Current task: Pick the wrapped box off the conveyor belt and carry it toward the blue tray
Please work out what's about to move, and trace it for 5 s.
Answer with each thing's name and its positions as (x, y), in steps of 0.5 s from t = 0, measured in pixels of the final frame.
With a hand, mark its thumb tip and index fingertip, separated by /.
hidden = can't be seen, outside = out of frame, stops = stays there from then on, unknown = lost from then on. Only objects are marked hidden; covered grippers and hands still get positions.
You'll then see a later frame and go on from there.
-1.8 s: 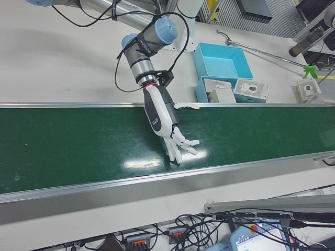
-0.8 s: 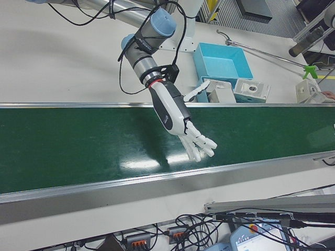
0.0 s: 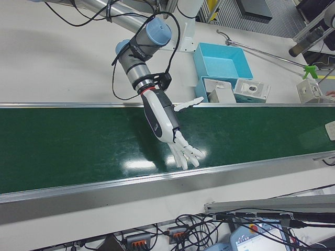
large wrapped white box: (332, 130) (330, 130) (328, 129) (326, 129) (322, 129) (315, 129) (307, 129) (301, 130) (294, 130) (284, 131) (274, 131)
reacher tool with green handle: (268, 54) (268, 54) (268, 54) (268, 54) (268, 54) (269, 54) (270, 54) (282, 66) (295, 79) (298, 85) (296, 88)
white robot hand: (203, 98)/(203, 155) (203, 99)/(204, 155) (204, 102)/(206, 154) (206, 106)/(209, 153) (207, 107)/(210, 153) (208, 103)/(211, 154) (208, 98)/(211, 156) stops
human hand: (330, 96)/(326, 94) outside outside outside (314, 85)/(310, 81) (311, 80)/(307, 79) (309, 75)/(304, 77) (315, 77)/(313, 80) (320, 78)/(322, 83) (323, 82)/(324, 86) (324, 86)/(323, 91)

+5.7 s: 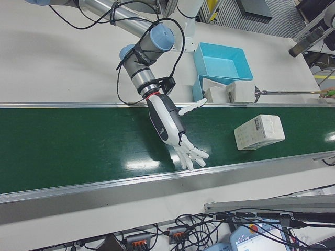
large wrapped white box: (260, 132) (249, 133) (238, 133) (226, 134) (215, 135) (205, 134) (197, 132) (203, 129) (217, 120) (236, 103) (256, 85)
small white printed box: (241, 93) (231, 80) (221, 67) (215, 60) (215, 60) (215, 59) stops
small white carton: (217, 97) (217, 97) (217, 97) (224, 86) (239, 60) (246, 52) (240, 67) (233, 66) (228, 64) (225, 65) (222, 65)
reacher tool with green handle: (293, 93) (288, 94) (283, 96) (284, 87) (293, 65) (296, 60) (291, 77) (290, 82) (289, 80) (289, 73) (288, 66)
white robot hand: (206, 99)/(208, 157) (204, 102)/(205, 159) (202, 105)/(202, 161) (201, 107)/(200, 162) (200, 108)/(199, 162) (200, 110)/(199, 161) (200, 112)/(200, 157) (210, 110)/(204, 153) (224, 101)/(215, 142) (242, 84)/(234, 123) (259, 67)/(253, 105)
human hand: (326, 91)/(320, 96) (323, 91)/(318, 97) (319, 92)/(315, 99) (320, 88)/(316, 95) (326, 79)/(322, 84) (330, 75)/(326, 81) (330, 78)/(326, 86) (331, 79)/(327, 88) (331, 78)/(327, 87) (331, 76)/(327, 84) (330, 74)/(326, 80)

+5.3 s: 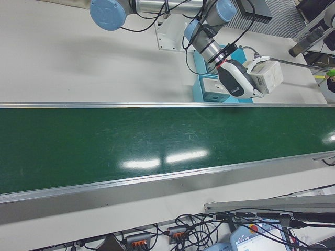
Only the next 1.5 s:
large wrapped white box: (266, 76) (270, 72) (273, 70) (275, 70)
reacher tool with green handle: (288, 63) (281, 59) (277, 56) (277, 56)
white robot hand: (269, 58)/(263, 95) (268, 57)/(273, 92) (270, 56)/(280, 90) (273, 55)/(283, 90)
human hand: (330, 73)/(326, 78) (321, 75)/(315, 76) (316, 76)/(307, 77) (316, 75)/(306, 78)

